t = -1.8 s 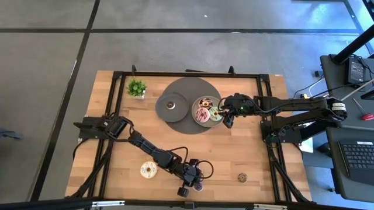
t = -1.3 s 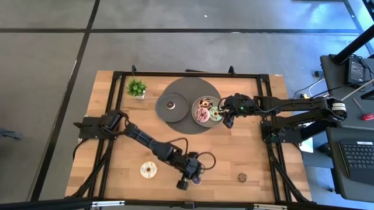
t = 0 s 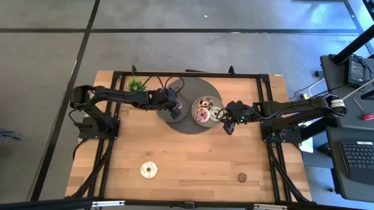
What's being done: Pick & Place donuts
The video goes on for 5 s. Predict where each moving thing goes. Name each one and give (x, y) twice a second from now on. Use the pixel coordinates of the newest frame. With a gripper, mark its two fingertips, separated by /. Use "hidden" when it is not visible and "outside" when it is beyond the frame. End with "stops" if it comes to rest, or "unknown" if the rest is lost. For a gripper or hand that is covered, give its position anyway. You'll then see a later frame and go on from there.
small brown sprinkled donut: (243, 177) (243, 177) (243, 177) (243, 177) (243, 177) (243, 177) (243, 177) (243, 177) (243, 177) (243, 177) (224, 166)
robot's left gripper: (177, 103)/(177, 103) (178, 107)/(178, 108) (177, 105)/(177, 105) (176, 106)/(176, 107) (176, 107)/(177, 107) (176, 105)/(178, 107) (198, 116)/(199, 119) (199, 129)/(200, 133) (199, 129)/(200, 133) (200, 129)/(200, 133) (194, 136)/(193, 140)
robot's right gripper: (220, 121)/(223, 116) (220, 119)/(223, 114) (220, 119)/(223, 114) (220, 119)/(223, 114) (220, 119)/(223, 115) (220, 120)/(223, 115) (228, 147)/(226, 140) (244, 173)/(243, 166) (243, 179)/(243, 172) (243, 177)/(244, 175) (226, 164)/(226, 163)

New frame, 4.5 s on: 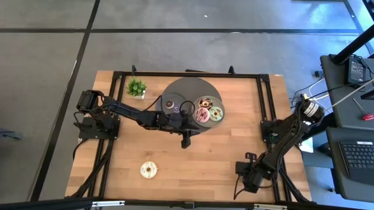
small brown sprinkled donut: (243, 177) (224, 166) (189, 136) (185, 131) stops
robot's left gripper: (200, 129)/(200, 133) (194, 136)/(193, 140) (174, 149)/(172, 155) (173, 148)/(172, 153) (173, 147)/(172, 152) (173, 147)/(172, 152) (174, 147)/(172, 152) (174, 145)/(173, 150) (171, 139)/(172, 143) (168, 135)/(169, 139) (177, 130)/(179, 134)
robot's right gripper: (243, 177)/(244, 175) (226, 164)/(226, 163) (190, 135)/(190, 134) (187, 131)/(187, 129) (187, 130)/(187, 129) (187, 130)/(187, 129) (187, 130)/(187, 129) (187, 131)/(188, 127) (188, 132)/(189, 127) (190, 131)/(191, 126) (207, 126)/(209, 121)

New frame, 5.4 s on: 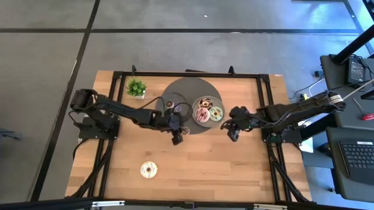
small brown sprinkled donut: (185, 131) (185, 131) (186, 131) (186, 131) (186, 131) (186, 131) (186, 131) (185, 131) (182, 126) (177, 118) (172, 110)
robot's left gripper: (184, 126)/(185, 130) (185, 126)/(186, 129) (185, 129)/(185, 130) (185, 130)/(185, 130) (186, 128)/(186, 128) (185, 126)/(186, 129) (184, 126)/(186, 130) (183, 128)/(185, 131) (183, 130)/(185, 132) (183, 127)/(183, 127) (168, 112)/(168, 112)

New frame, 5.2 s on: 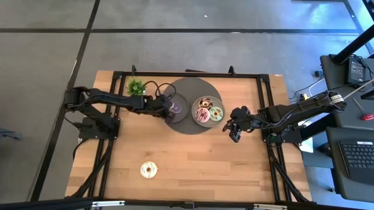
large white donut: (148, 170) (148, 170) (148, 170) (148, 170) (148, 170) (148, 170) (148, 170) (148, 170) (148, 170) (153, 168) (159, 166)
robot's left gripper: (169, 113)/(169, 113) (168, 112)/(169, 112) (168, 111)/(168, 112) (168, 111)/(168, 111) (166, 110)/(167, 111) (165, 110)/(168, 111) (173, 117)/(175, 120) (163, 159)/(162, 163) (150, 163)/(150, 168) (152, 165)/(151, 169) (151, 167)/(151, 168)

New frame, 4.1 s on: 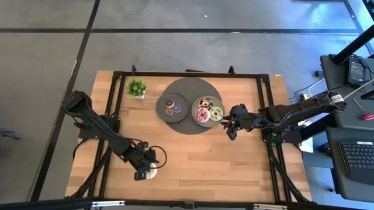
large white donut: (148, 170) (154, 168) (160, 166) (175, 152) (196, 134) (206, 116) (209, 107) stops
robot's left gripper: (150, 164)/(150, 168) (152, 165)/(152, 169) (152, 167)/(152, 167) (175, 148)/(175, 148) (194, 131)/(194, 131) (205, 106)/(205, 106) (210, 100)/(210, 100) (209, 101)/(209, 101) stops

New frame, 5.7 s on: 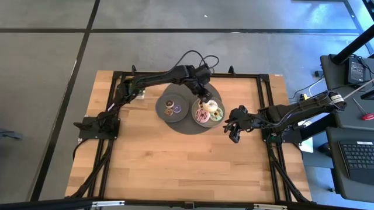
robot's left gripper: (204, 96)/(206, 98) (191, 117)/(191, 121) (173, 138)/(172, 142) (154, 135)/(152, 138) (147, 128)/(145, 130) (143, 122)/(141, 125) (146, 123)/(145, 125) stops
robot's right gripper: (223, 127)/(225, 122) (228, 137)/(229, 131) (229, 148)/(228, 143) (233, 148)/(230, 143) (243, 140)/(240, 135) (249, 135)/(245, 129) (242, 134)/(240, 128) (240, 138)/(238, 132) stops

